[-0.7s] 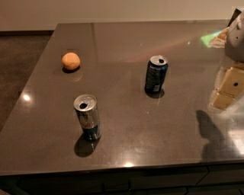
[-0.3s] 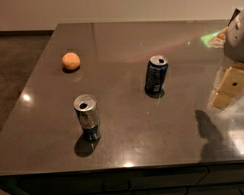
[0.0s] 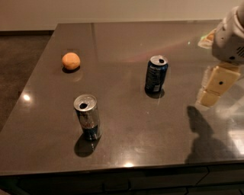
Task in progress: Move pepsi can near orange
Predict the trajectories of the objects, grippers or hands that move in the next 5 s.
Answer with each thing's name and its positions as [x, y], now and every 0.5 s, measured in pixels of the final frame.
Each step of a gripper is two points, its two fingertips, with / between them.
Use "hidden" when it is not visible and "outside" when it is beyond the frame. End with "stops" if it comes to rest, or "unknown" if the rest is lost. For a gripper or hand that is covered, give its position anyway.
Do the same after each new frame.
blue pepsi can: [156, 75] [156, 75] [156, 75] [156, 75] [154, 74] [150, 73] [139, 69] [125, 63] [112, 57] [104, 55] [98, 56]
robot gripper: [201, 107]/[199, 44] [183, 99]/[187, 45] [166, 90]/[176, 45] [160, 87]/[172, 47] [153, 82]/[164, 52] [147, 76]/[154, 58] [135, 70]/[142, 57] [120, 64]/[128, 52] [106, 58]/[114, 48] [98, 55]/[107, 45] [92, 56]/[101, 46]

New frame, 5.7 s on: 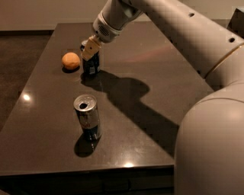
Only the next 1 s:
robot gripper: [85, 58]/[94, 48] [81, 59]/[93, 46] [76, 64]/[97, 43]

